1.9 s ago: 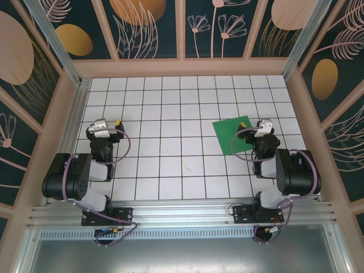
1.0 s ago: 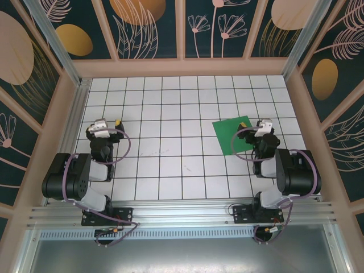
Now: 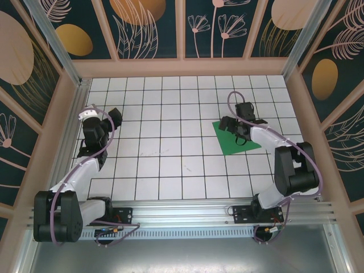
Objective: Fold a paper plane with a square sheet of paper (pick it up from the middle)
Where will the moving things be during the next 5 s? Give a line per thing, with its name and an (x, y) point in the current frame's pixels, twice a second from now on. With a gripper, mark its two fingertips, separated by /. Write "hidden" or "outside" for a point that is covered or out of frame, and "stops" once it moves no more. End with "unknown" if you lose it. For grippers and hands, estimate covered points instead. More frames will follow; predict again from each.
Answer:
green square paper sheet: (236, 135) (226, 137) (197, 143) (197, 143) (197, 143) (197, 142) (195, 141) (184, 135) (176, 130) (173, 127) (172, 129)
robot's left gripper: (96, 119)/(113, 110) (102, 119)/(119, 112) (108, 120)/(124, 112) (117, 128)/(130, 119) (118, 130)/(131, 120) (118, 130)/(132, 120) (124, 132)/(136, 122) (139, 133)/(150, 124) (153, 129)/(159, 122) (161, 126)/(163, 123) (163, 125)/(163, 125)
robot's right gripper: (224, 125)/(241, 132) (207, 136)/(223, 141) (176, 145)/(192, 149) (190, 134)/(209, 137) (190, 140)/(208, 140) (192, 140)/(204, 140) (194, 139)/(201, 140) (188, 135)/(191, 137) (178, 122)/(180, 125) stops

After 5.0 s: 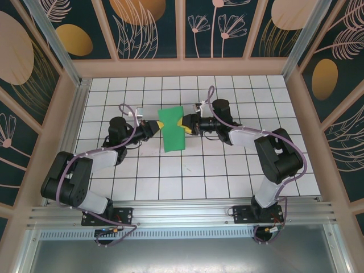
green square paper sheet: (172, 129) (174, 143) (179, 145) stops
robot's left gripper: (163, 125)/(163, 125) (165, 134)/(165, 134) (169, 137)/(169, 137) (177, 135)/(177, 135) (181, 131)/(181, 131) (179, 135)/(180, 135) (177, 136)/(177, 136) (175, 139)/(175, 139) (174, 140)/(174, 139) (170, 140)/(173, 139) (165, 134)/(171, 132)
robot's right gripper: (178, 124)/(179, 127) (177, 139)/(181, 143) (182, 139)/(192, 144) (188, 137)/(198, 141) (194, 141)/(198, 143) (196, 136)/(203, 140) (186, 139)/(195, 142) (184, 142)/(192, 145) stops

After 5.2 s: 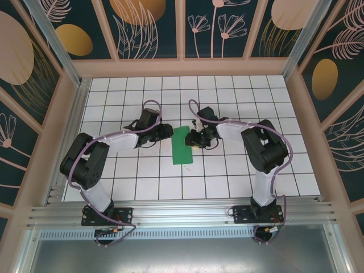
robot's left gripper: (165, 134)/(171, 132) (166, 135)/(172, 133) (166, 135)/(172, 133) (166, 135)/(172, 133) (166, 136)/(172, 134) (167, 137)/(173, 135) (171, 141)/(176, 139) stops
robot's right gripper: (186, 145)/(191, 146) (186, 145)/(191, 146) (186, 145)/(192, 146) (186, 145)/(192, 146) (186, 145)/(192, 146) (186, 146)/(192, 146) (186, 146)/(192, 147) (186, 146)/(192, 147) (186, 145)/(192, 146) (185, 135)/(193, 137) (181, 143)/(183, 144)

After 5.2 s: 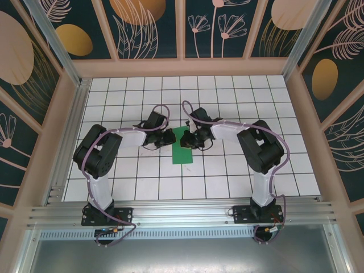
robot's right gripper: (181, 146)/(184, 147) (183, 148)/(185, 149) (184, 153)/(186, 154) (185, 159)/(187, 159) (188, 162)/(190, 162) (182, 138)/(184, 138) (186, 138)/(188, 139) (182, 126)/(184, 127) (188, 126)/(189, 127) (185, 125)/(187, 126) (187, 138)/(188, 139)

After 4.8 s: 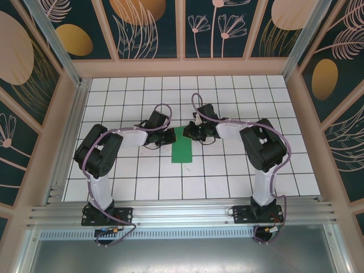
robot's right gripper: (184, 135)/(185, 136) (192, 136)/(193, 137) (185, 146)/(187, 146) (188, 146)/(190, 147) (187, 157)/(188, 157) (190, 145)/(192, 146) (186, 131)/(188, 131) (192, 126)/(193, 127) (183, 127)/(184, 128) (190, 125)/(192, 126) (186, 140)/(187, 141)

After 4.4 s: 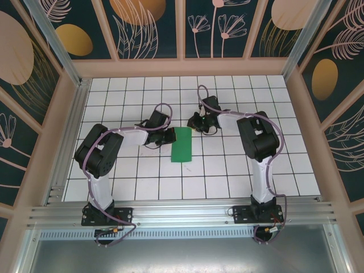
robot's left gripper: (173, 139)/(173, 139) (173, 139)/(173, 139) (171, 139)/(173, 139) (181, 129)/(184, 128) (188, 131)/(189, 131) (187, 130)/(189, 130) (187, 129)/(190, 128) (162, 117)/(172, 113) (155, 142)/(167, 135) (167, 155)/(175, 149) (173, 155)/(176, 152)
robot's right gripper: (188, 126)/(190, 127) (185, 134)/(187, 135) (185, 144)/(186, 145) (187, 146)/(187, 147) (186, 149)/(187, 150) (187, 153)/(187, 153) (189, 158)/(192, 160) (183, 134)/(187, 135) stops

